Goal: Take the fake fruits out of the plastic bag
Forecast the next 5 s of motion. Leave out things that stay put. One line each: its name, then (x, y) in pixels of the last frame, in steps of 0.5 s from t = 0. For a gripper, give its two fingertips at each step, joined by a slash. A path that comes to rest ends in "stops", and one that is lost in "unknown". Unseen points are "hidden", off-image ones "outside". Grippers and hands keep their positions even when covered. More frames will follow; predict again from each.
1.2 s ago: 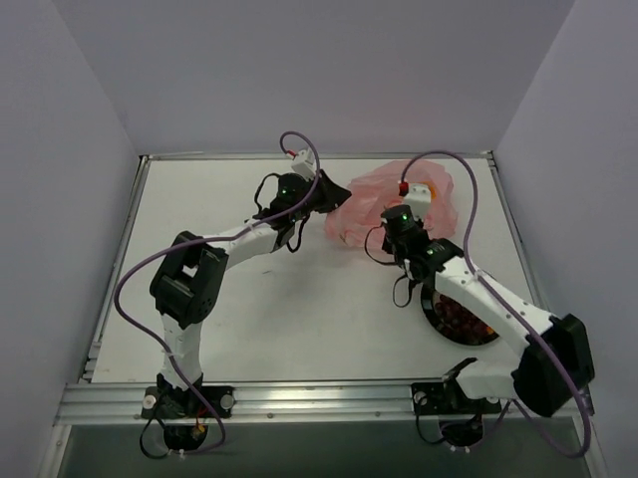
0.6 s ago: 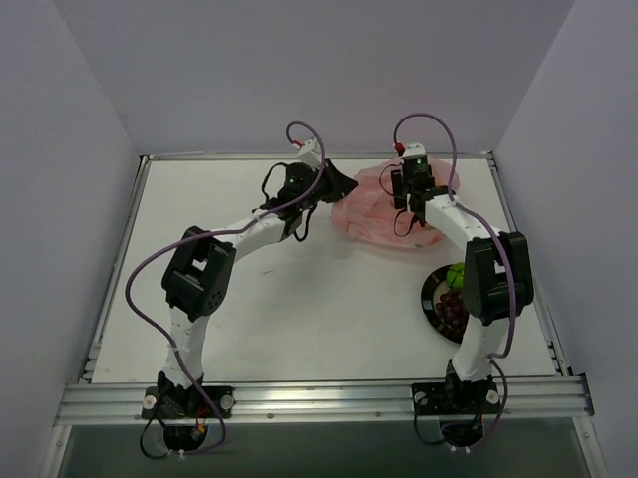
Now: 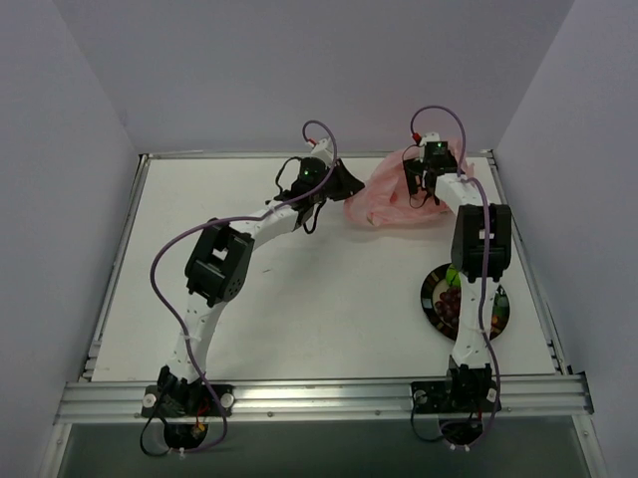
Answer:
pink plastic bag: (409, 188) (424, 182) (425, 181) (420, 183) (421, 184) (400, 189) (387, 196) (383, 197) (379, 195) (381, 193) (379, 188)
orange fake mango: hidden hidden (459, 172) (460, 173) (460, 173) (428, 165) hidden (374, 179) (372, 180) (372, 182) hidden
robot's left gripper: (365, 186)/(365, 186) (368, 187)/(368, 187) (354, 215)/(354, 215) (349, 157)/(371, 159) (369, 185)/(388, 190) (359, 194)/(359, 194) (341, 218)/(352, 219) (319, 185)/(342, 187) (308, 169)/(328, 164) (316, 171)/(335, 164) (320, 185)/(338, 178)
robot's right gripper: (417, 187)/(446, 181) (435, 180)/(458, 177) (384, 190)/(388, 189) (445, 163)/(475, 174) (469, 170)/(497, 184) (420, 168)/(420, 168) (438, 184)/(441, 185) (426, 171)/(451, 180) (394, 185)/(397, 186) (368, 185)/(379, 195) (362, 166)/(378, 185)

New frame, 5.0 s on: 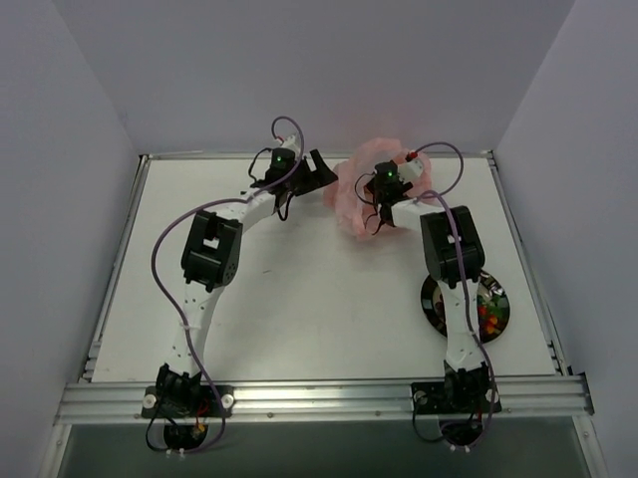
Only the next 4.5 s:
orange fake mango: hidden hidden (376, 184) (393, 199) (425, 253) (430, 288) stops
robot's left gripper: (320, 185)/(338, 178) (330, 184)/(332, 183) (330, 178)/(330, 178) (323, 169)/(340, 161) (306, 181)/(328, 172) (289, 183)/(312, 176) (293, 183)/(316, 177) (293, 184)/(315, 178) (302, 174)/(330, 173) (239, 204)/(278, 207)
robot's right gripper: (362, 166)/(378, 185) (362, 172)/(369, 180) (366, 183)/(375, 189) (391, 207)/(402, 211) (422, 266)/(434, 273) (424, 291)/(436, 299) (423, 293)/(443, 307) (408, 265)/(441, 284) (434, 216)/(470, 229) (488, 222)/(524, 237)

